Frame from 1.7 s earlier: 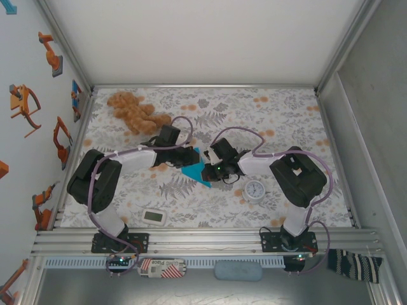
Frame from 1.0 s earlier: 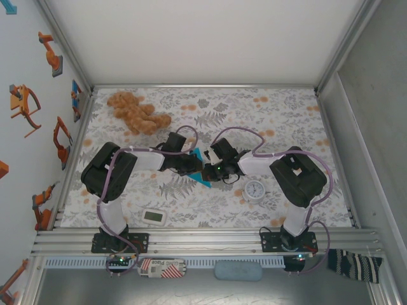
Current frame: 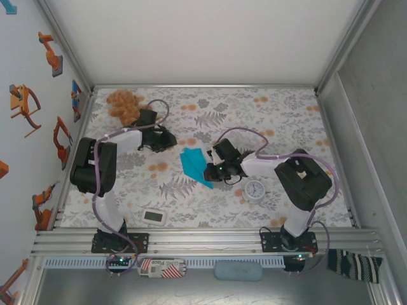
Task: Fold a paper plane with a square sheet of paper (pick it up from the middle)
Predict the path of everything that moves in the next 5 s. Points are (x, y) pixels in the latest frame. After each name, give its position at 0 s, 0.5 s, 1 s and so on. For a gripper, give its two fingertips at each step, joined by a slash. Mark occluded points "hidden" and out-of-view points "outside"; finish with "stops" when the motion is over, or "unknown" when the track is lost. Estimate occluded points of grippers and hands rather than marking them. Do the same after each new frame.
blue folded paper: (196, 166) (196, 166) (196, 165) (195, 152) (194, 127) (192, 119) (193, 116) (193, 117) (186, 120) (168, 130) (171, 134)
robot's left gripper: (174, 145)/(177, 144) (166, 149)/(175, 143) (167, 150)/(177, 144) (168, 144)/(177, 136) (187, 132)/(192, 127) (195, 127)/(197, 124) (197, 125)/(198, 124) (198, 126)/(198, 125) (190, 129)/(191, 129) (174, 138)/(176, 139) (172, 145)/(174, 146)
robot's right gripper: (204, 178)/(204, 178) (202, 158)/(208, 159) (200, 161)/(204, 161) (199, 148)/(199, 148) (199, 121)/(199, 121) (198, 114)/(198, 114) (199, 111)/(199, 111) (202, 111)/(202, 112) (214, 118)/(217, 120) (241, 129)/(247, 131) (249, 134)/(255, 136)

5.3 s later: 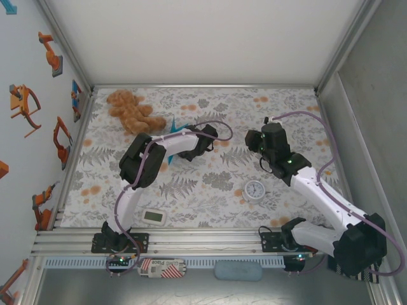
blue folded paper: (176, 138) hidden (182, 150) (183, 149) (186, 148) (200, 154) (211, 159) stops
robot's left gripper: (175, 148)/(177, 150) (179, 150)/(185, 154) (195, 160)/(206, 162) (171, 150)/(186, 148) (171, 151)/(186, 149) (192, 159)/(202, 156) (201, 162)/(205, 160) (201, 161)/(203, 160) (197, 161)/(199, 160) (197, 161)/(200, 160) (197, 164)/(199, 164)
robot's right gripper: (250, 134)/(256, 136) (250, 135)/(256, 137) (249, 136)/(255, 138) (244, 136)/(251, 139) (243, 138)/(250, 140) (230, 149)/(232, 151) (211, 159)/(211, 159) (208, 164)/(208, 164) stops

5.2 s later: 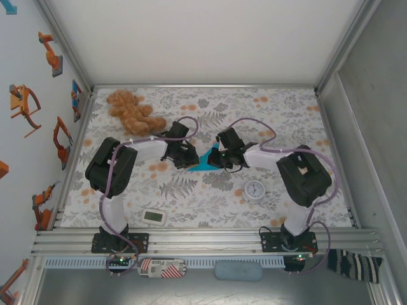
blue folded paper: (212, 159) (213, 157) (213, 157) (213, 157) (213, 157) (213, 156) (214, 155) (216, 153) (220, 151) (222, 152) (221, 154)
robot's left gripper: (197, 165)/(198, 164) (197, 165)/(199, 164) (197, 166)/(199, 164) (197, 166)/(199, 165) (197, 166)/(199, 164) (197, 166)/(200, 164) (194, 162)/(199, 159) (197, 157)/(207, 160) (205, 156)/(213, 165) (212, 160)/(217, 169) (213, 160)/(217, 166)
robot's right gripper: (208, 162)/(209, 162) (219, 164)/(224, 168) (217, 163)/(222, 168) (215, 163)/(219, 167) (213, 159)/(216, 162) (214, 163)/(216, 165) (214, 163)/(214, 163) (218, 158)/(218, 158) (221, 156)/(221, 157) stops

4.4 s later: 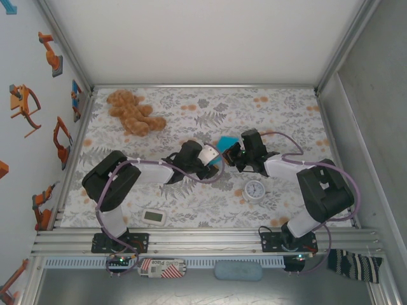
robot's left gripper: (211, 159)/(217, 168) (213, 160)/(217, 167) (214, 162)/(217, 167) (215, 166)/(217, 169) (214, 165)/(216, 167) (215, 165)/(217, 166) (215, 165)/(218, 166) (215, 165)/(217, 166) (215, 164)/(218, 166) (214, 166)/(217, 167) (212, 165)/(217, 167)
robot's right gripper: (222, 156)/(222, 156) (222, 156)/(222, 156) (223, 156)/(224, 159) (237, 148)/(241, 156) (241, 151)/(247, 157) (226, 156)/(235, 161) (220, 156)/(229, 160) stops

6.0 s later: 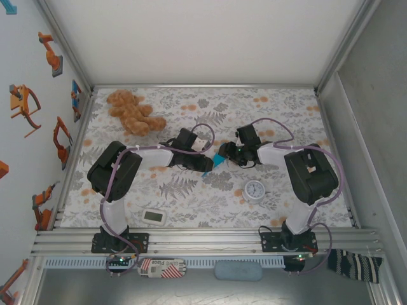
robot's right gripper: (220, 154)/(229, 159) (220, 154)/(229, 159) (220, 155)/(229, 159) (220, 153)/(229, 158) (223, 152)/(228, 154) (215, 158)/(216, 158) stops

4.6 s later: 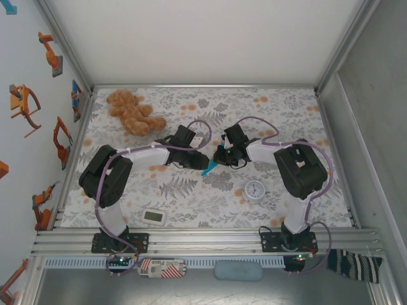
robot's left gripper: (202, 165)/(208, 166) (208, 166)/(210, 166) (211, 166)/(213, 167) (210, 168)/(212, 168) (210, 169)/(211, 169) (209, 170)/(210, 170) (209, 170)/(210, 170) (206, 172)/(207, 172) (205, 174)/(206, 174) (201, 180)/(203, 180) (206, 169)/(207, 169)

